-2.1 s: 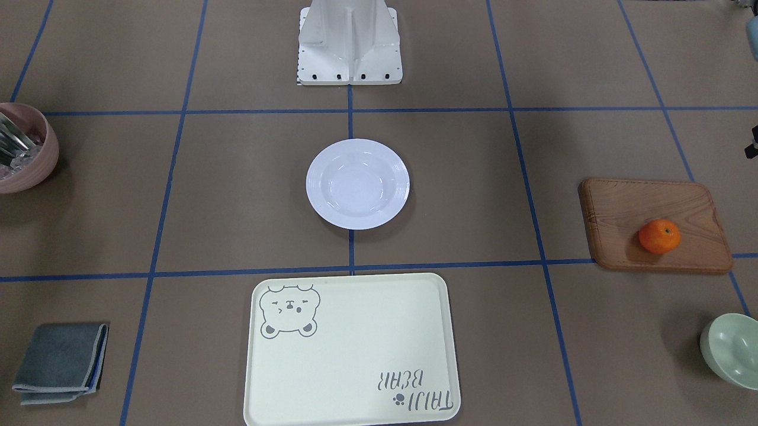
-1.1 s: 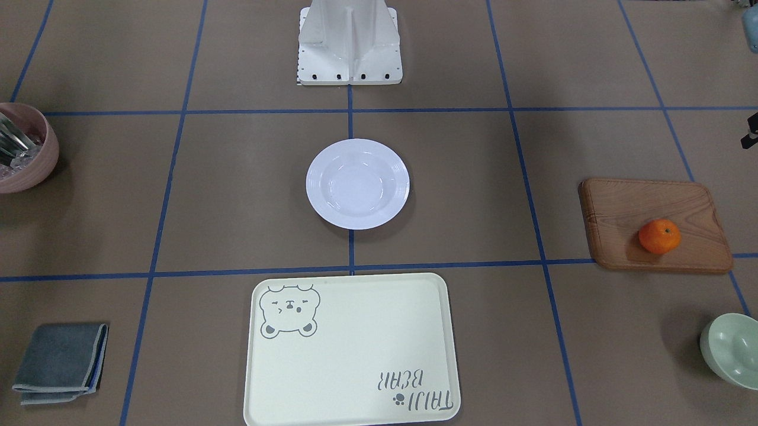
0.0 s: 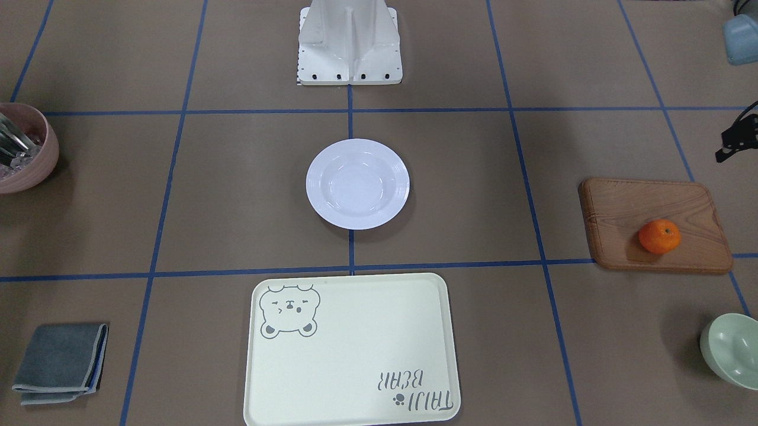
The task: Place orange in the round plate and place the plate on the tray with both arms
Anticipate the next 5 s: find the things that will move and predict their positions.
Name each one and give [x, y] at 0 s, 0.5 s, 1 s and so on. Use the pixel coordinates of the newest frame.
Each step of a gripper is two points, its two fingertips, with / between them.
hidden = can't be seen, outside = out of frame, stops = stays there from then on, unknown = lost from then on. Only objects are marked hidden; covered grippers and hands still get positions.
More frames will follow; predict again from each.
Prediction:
orange: [660, 237] [660, 237] [660, 237] [660, 237] [659, 237] [652, 237] [640, 237] [561, 216] [448, 185] [387, 179] [367, 180]
robot's left gripper: [729, 189]/[683, 181] [701, 223]/[658, 214] [686, 231]/[644, 221] [684, 241]/[641, 232] [678, 242]/[636, 233] [675, 242]/[636, 234] [660, 245]/[627, 240] [580, 213]/[549, 213] [456, 180]/[425, 182] [397, 179]/[366, 182] [382, 180]/[352, 183]
robot's right gripper: outside [2, 178]/outside [7, 180]/outside [9, 180]/outside [12, 180]/outside [14, 180]/outside [14, 181]/outside [15, 181]/outside [15, 182]/outside [22, 184]/outside [25, 185]/outside

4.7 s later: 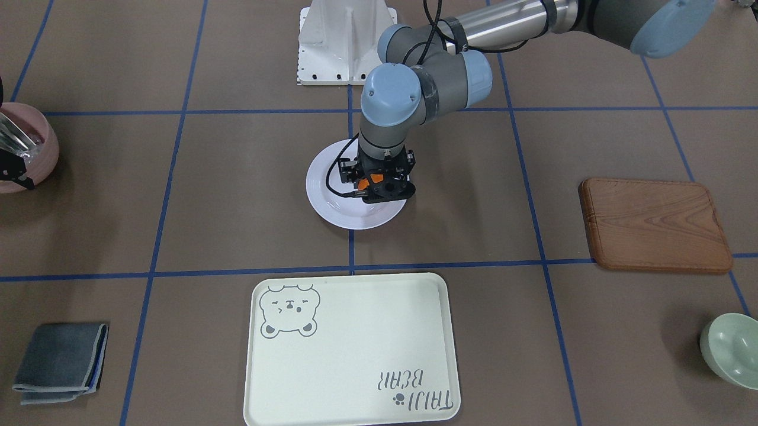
orange: [372, 180] [365, 181] [360, 182] stops
robot's left gripper: [388, 180]/[357, 183] [381, 180]/[350, 183] [378, 180]/[348, 184] [376, 180]/[346, 183] [375, 181]/[344, 184] [379, 182]/[340, 186] [383, 180]/[343, 183] [447, 179]/[406, 180] [500, 185]/[458, 185] [536, 192]/[493, 190] [538, 192]/[495, 190]
robot's right gripper: [24, 185]/outside [26, 185]/outside [27, 185]/outside [27, 185]/outside [28, 185]/outside [28, 185]/outside [44, 193]/outside [124, 193]/[79, 208] [254, 177]/[217, 186] [304, 160]/[277, 167] [311, 160]/[288, 168]

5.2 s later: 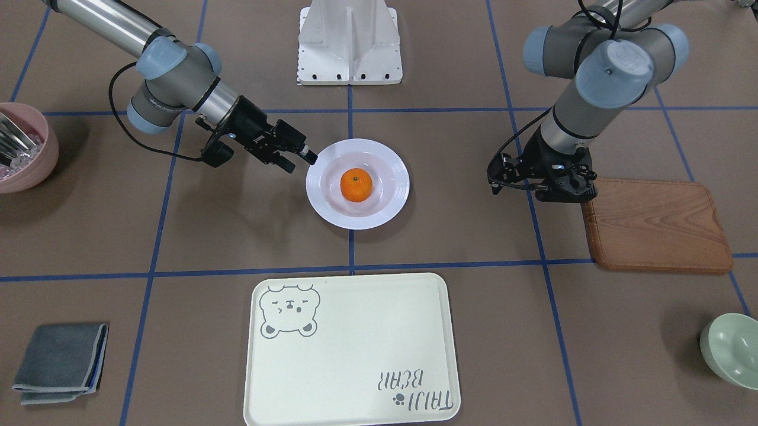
orange: [356, 185] [356, 185] [356, 185] [356, 185] [361, 187] [368, 191] [377, 206] [375, 268] [372, 330] [367, 338] [362, 345]
white round plate: [358, 183] [358, 183] [358, 183] [358, 183] [362, 186] [367, 190] [364, 195] [365, 252] [367, 310] [365, 320] [362, 329]
robot's right gripper: [314, 162]/[293, 169] [326, 163]/[305, 169] [331, 164]/[309, 170] [332, 167]/[313, 171] [329, 170]/[322, 172] [331, 174]/[329, 174] [328, 177]/[327, 177] [330, 202]/[330, 202] [341, 274]/[341, 273] [338, 302]/[338, 302] [349, 290]/[345, 283]

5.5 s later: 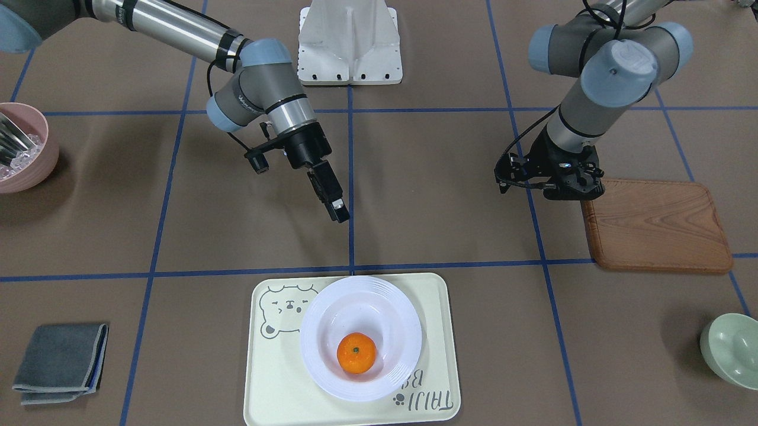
robot's left gripper: [546, 190]/[503, 189] [547, 191]/[505, 190] [582, 200]/[537, 196] [675, 207]/[626, 199] [749, 206]/[696, 197] outside/[742, 191] outside outside outside outside outside
robot's right gripper: [346, 225]/[338, 221] [301, 208]/[278, 211] [207, 237]/[170, 244] [89, 249]/[36, 264] outside outside outside outside outside outside outside

